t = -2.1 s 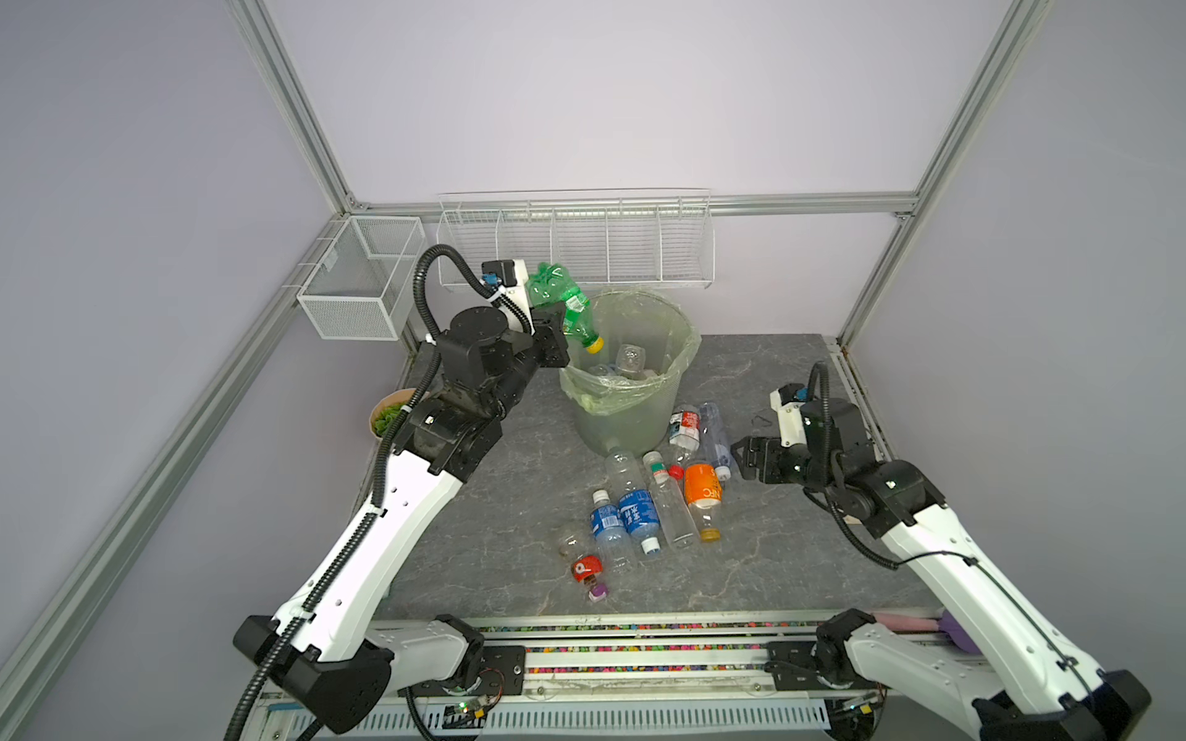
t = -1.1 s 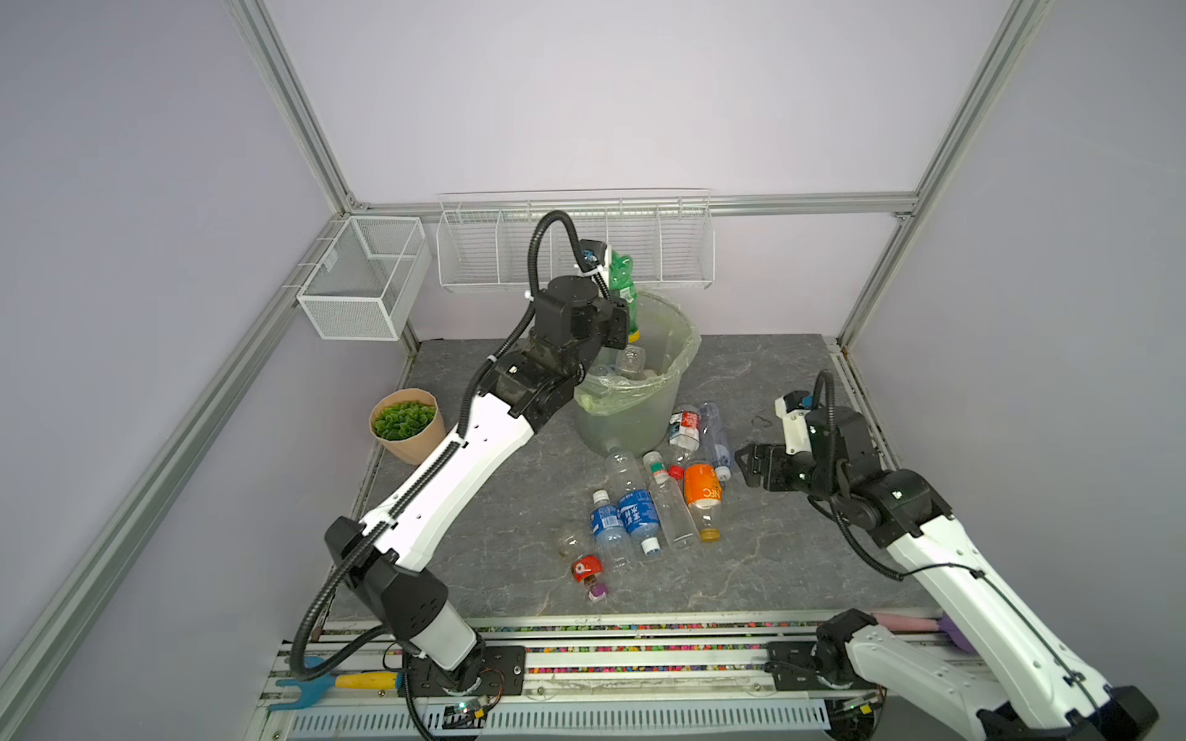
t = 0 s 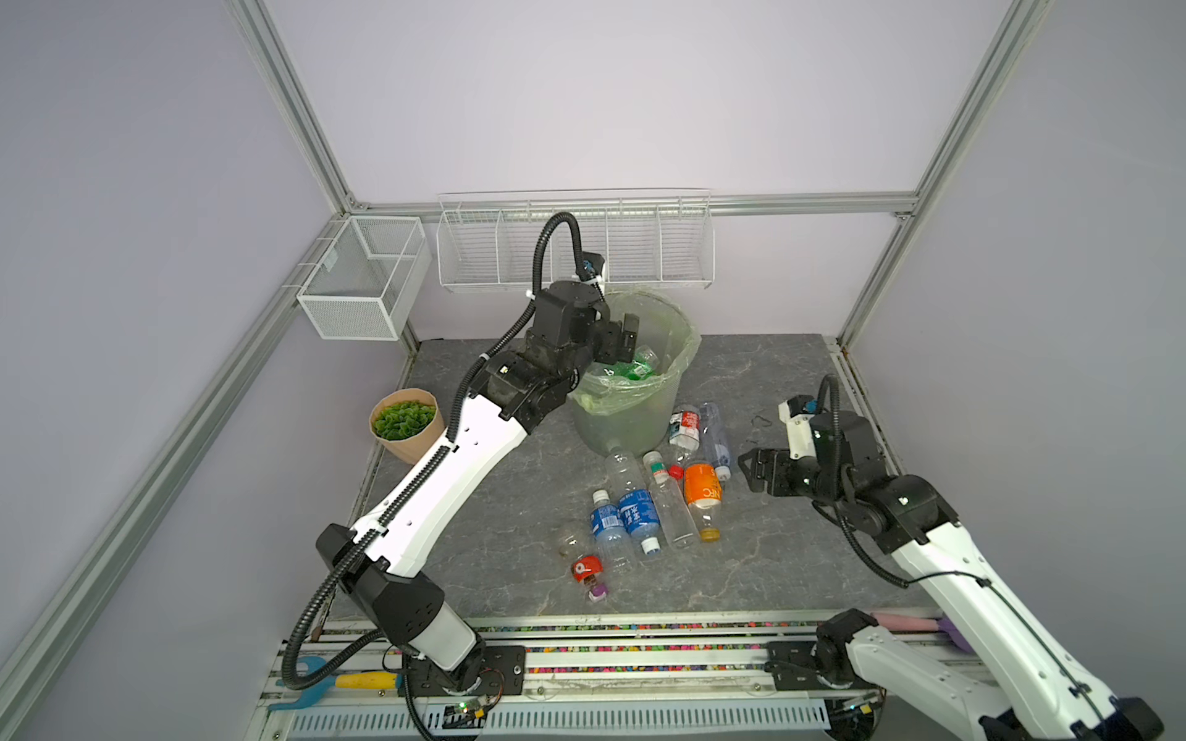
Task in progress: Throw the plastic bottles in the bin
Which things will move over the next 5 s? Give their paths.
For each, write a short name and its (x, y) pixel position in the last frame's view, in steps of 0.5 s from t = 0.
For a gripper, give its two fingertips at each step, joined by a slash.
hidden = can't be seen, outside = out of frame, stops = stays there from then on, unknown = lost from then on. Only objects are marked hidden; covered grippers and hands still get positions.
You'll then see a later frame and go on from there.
red-label bottle with purple cap: (584, 561) (584, 561) (584, 561) (584, 561) (584, 561) (585, 560) (587, 558) (583, 558) (571, 550) (557, 511) (548, 442)
robot's left gripper: (575, 306)/(633, 318) (547, 343)/(603, 347) (533, 411)/(585, 410) (551, 484)/(601, 482) (544, 539)/(590, 529) (554, 561)/(596, 547) (562, 559)/(598, 545) (560, 559)/(594, 546) (565, 554)/(587, 546) (559, 514)/(581, 506) (539, 447)/(562, 440)
robot's right gripper: (740, 460)/(781, 460) (727, 470)/(767, 470) (718, 476)/(757, 476) stops

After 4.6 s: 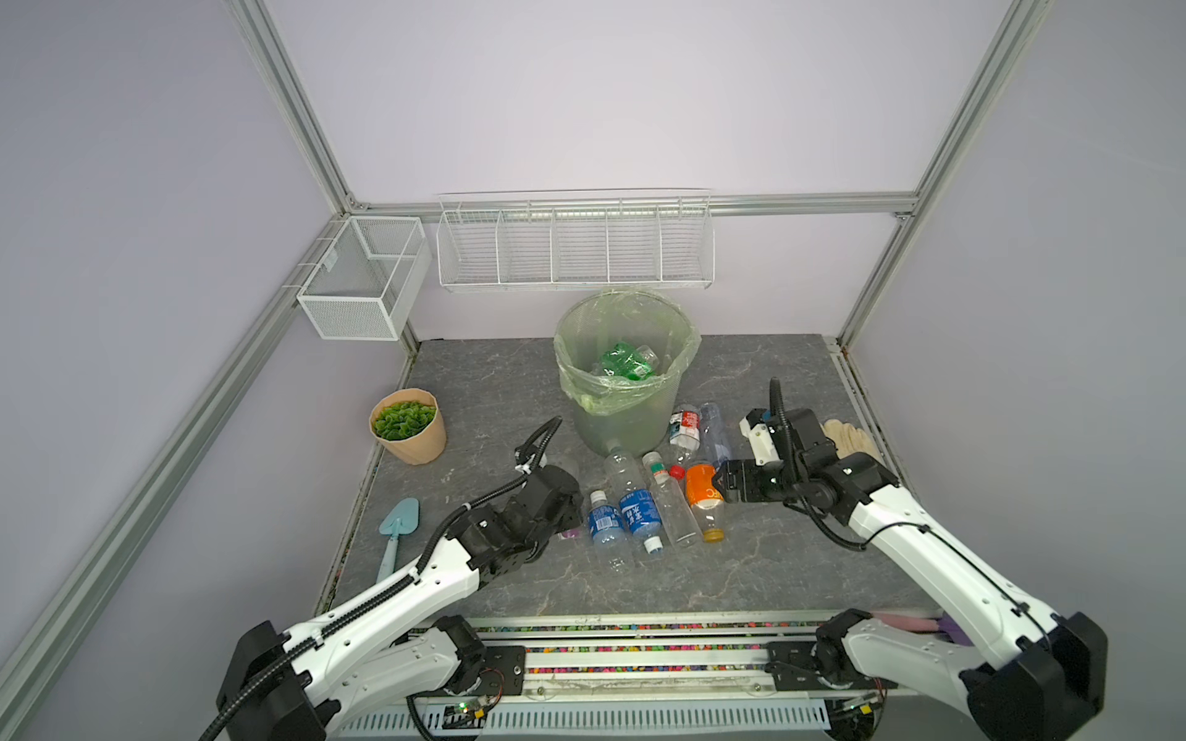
red-label bottle with purple cap: (554, 502) (546, 427) (544, 364) (550, 326) (560, 300) (577, 282) (597, 267) (600, 322) (602, 356) stops
robot's left gripper: (555, 501)/(577, 494) (538, 433)/(562, 425) (541, 367)/(567, 363) (548, 326)/(575, 325) (556, 302)/(585, 302) (570, 285)/(599, 286) (592, 269)/(619, 269) (590, 306)/(642, 310) (567, 301)/(623, 305) (544, 333)/(600, 335) (532, 389)/(584, 389)

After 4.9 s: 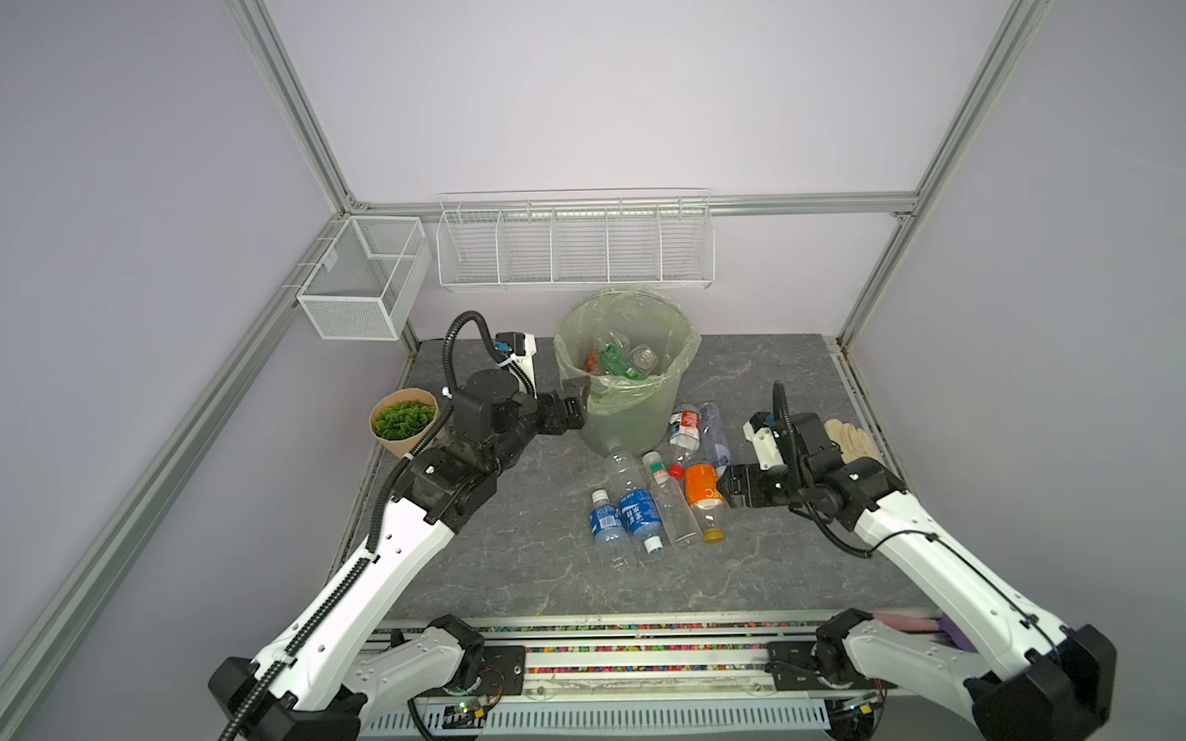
orange-label bottle: (704, 498) (704, 498) (704, 498) (704, 498) (706, 498) (712, 492) (726, 472) (740, 440) (745, 396) (730, 358) (719, 315)
robot's left gripper: (535, 381)/(587, 381) (528, 423)/(577, 419) (527, 445)/(574, 441) (525, 451)/(572, 445) (523, 451)/(570, 446) (522, 451)/(570, 445) (522, 451)/(570, 445) (529, 458)/(574, 452) (536, 473)/(580, 465) stops
robot's right gripper: (718, 486)/(757, 483) (709, 488)/(749, 487) (698, 494)/(741, 494) (691, 491)/(731, 493) (693, 494)/(718, 496) (698, 487)/(723, 488) (711, 462)/(736, 461) (728, 438)/(753, 433) (728, 393)/(753, 384) (713, 356)/(738, 345) (702, 313)/(727, 302)

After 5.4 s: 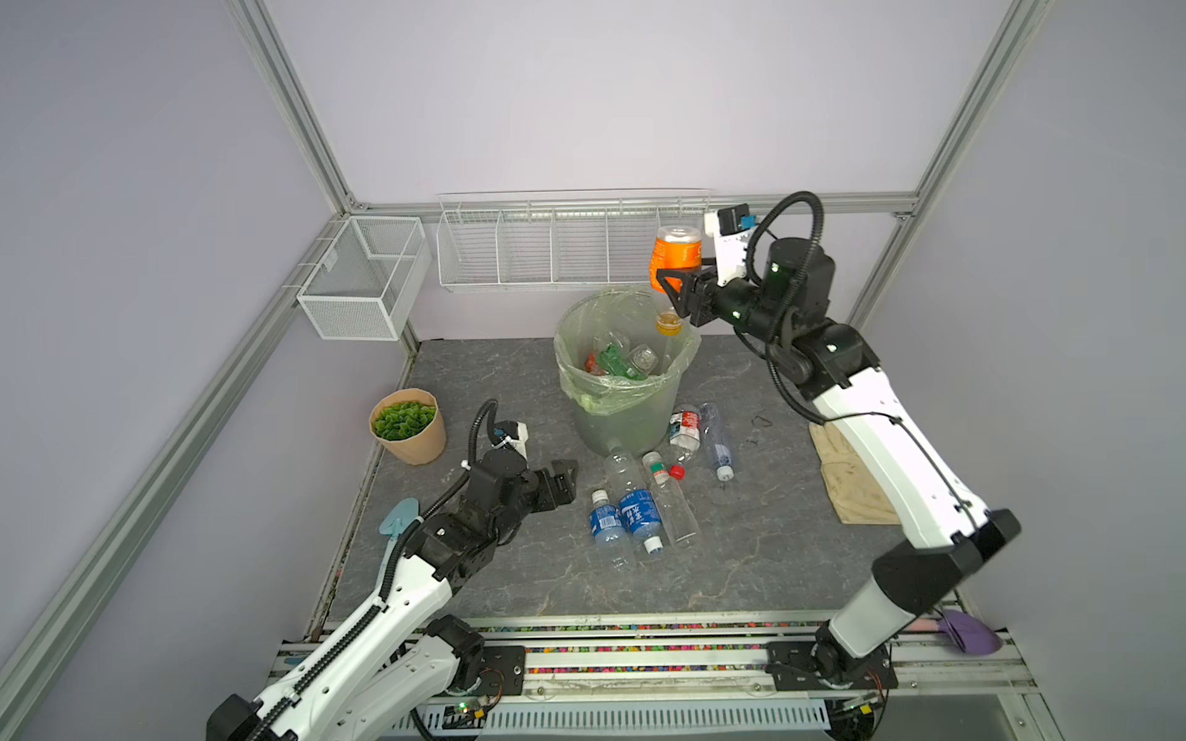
green bottle with yellow cap: (617, 363) (642, 362) (652, 361) stops
orange-label bottle: (674, 274) (651, 322) (641, 341) stops
small blue-label bottle: (608, 528) (608, 528) (608, 528) (608, 528) (608, 528) (608, 529) (606, 530) (600, 526) (590, 508) (573, 478) (551, 455)
robot's left gripper: (531, 473)/(575, 465) (524, 476)/(569, 468) (533, 484)/(576, 475) (562, 513)/(605, 507) (575, 533)/(617, 525) (584, 532)/(622, 524) (591, 535)/(623, 529) (593, 531)/(616, 527) (581, 511)/(603, 507) (562, 481)/(584, 477) (540, 458)/(562, 457)
robot's right gripper: (659, 273)/(683, 264) (653, 306)/(692, 293) (684, 310)/(727, 297) (722, 334)/(765, 330) (729, 355)/(772, 354) (741, 366)/(784, 366) (741, 374)/(785, 374) (741, 376)/(785, 376) (742, 382)/(786, 382) (743, 390)/(787, 390) (747, 394)/(791, 394)

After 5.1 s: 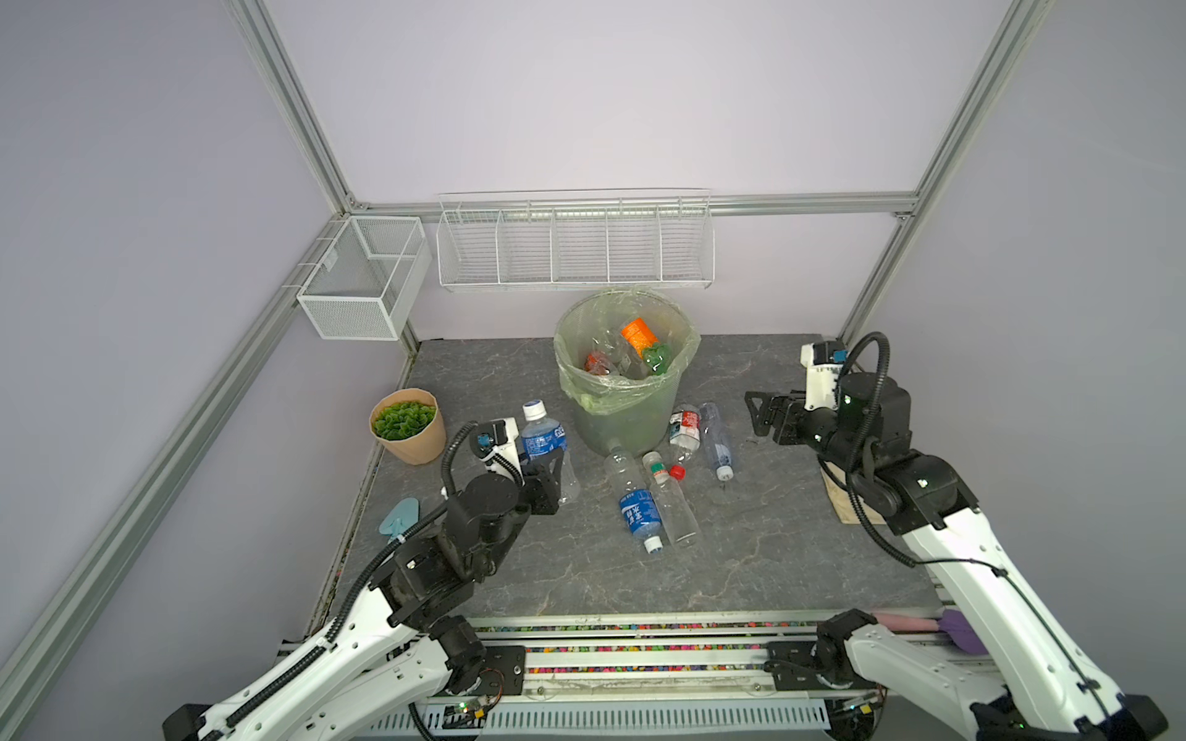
small blue-label bottle: (549, 452) (545, 400) (558, 346) (576, 302) (608, 293) (600, 352) (597, 367) stops
robot's left gripper: (536, 452)/(559, 450) (532, 399)/(557, 400) (545, 339)/(571, 342) (565, 302)/(591, 306) (574, 273)/(617, 277) (548, 280)/(607, 287) (544, 317)/(600, 324) (530, 369)/(584, 372) (520, 407)/(572, 407) (512, 428)/(563, 424) (504, 439)/(554, 435)
robot's right gripper: (747, 395)/(790, 395) (746, 413)/(789, 414) (744, 431)/(786, 433) (746, 436)/(788, 438) (746, 439)/(788, 441) (746, 441)/(788, 443) (739, 445)/(779, 447) (714, 460)/(752, 460) (674, 489)/(715, 479) (659, 505)/(699, 491) (656, 513)/(691, 499)

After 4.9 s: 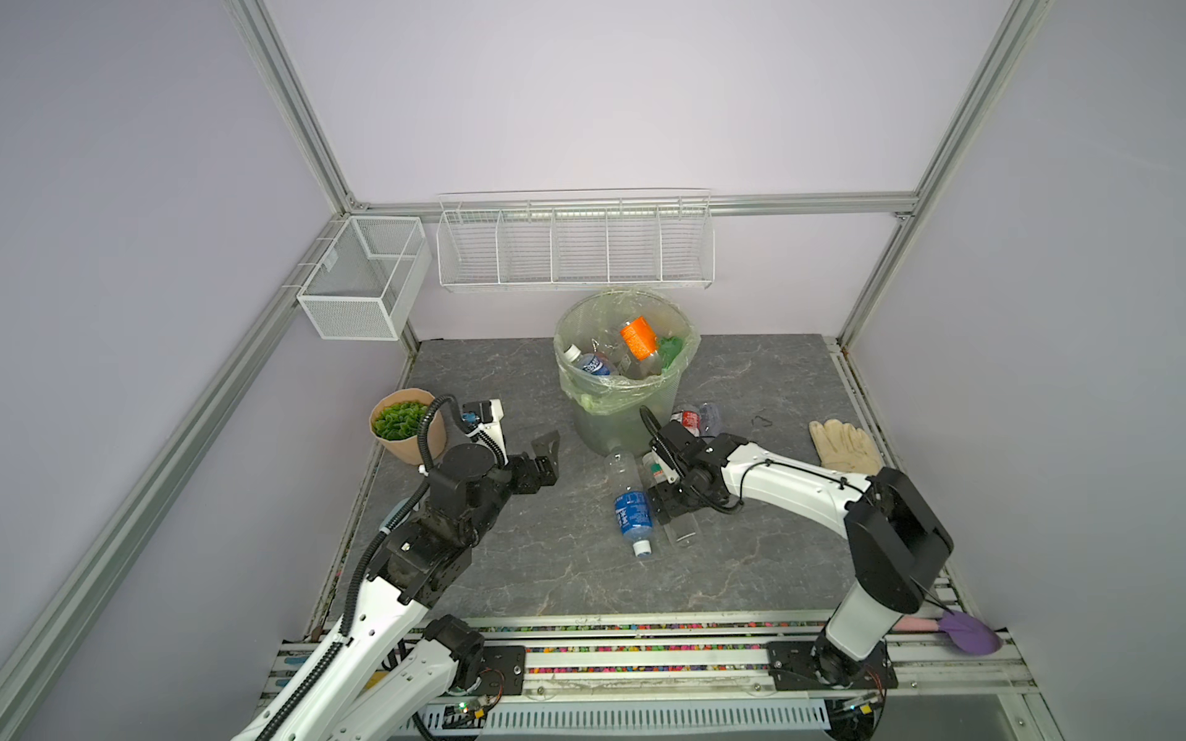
clear bottle with white cap and green neck band: (671, 500) (672, 501) (674, 494) (691, 476) (720, 447) (732, 420) (725, 376) (695, 337) (677, 297) (648, 304) (615, 352)
robot's left gripper: (505, 439)/(556, 435) (502, 441)/(553, 436) (501, 443)/(552, 438) (502, 443)/(552, 438) (508, 448)/(557, 442) (521, 459)/(567, 453) (524, 462)/(570, 457) (524, 462)/(570, 457) (523, 463)/(569, 458) stops
robot's right gripper: (656, 513)/(691, 498) (659, 518)/(688, 506) (665, 511)/(686, 502) (682, 498)/(702, 489) (715, 467)/(736, 458) (721, 443)/(742, 431) (712, 400)/(736, 386) (679, 361)/(703, 346) (668, 324)/(693, 310) (634, 307)/(676, 292) (673, 323)/(717, 307)

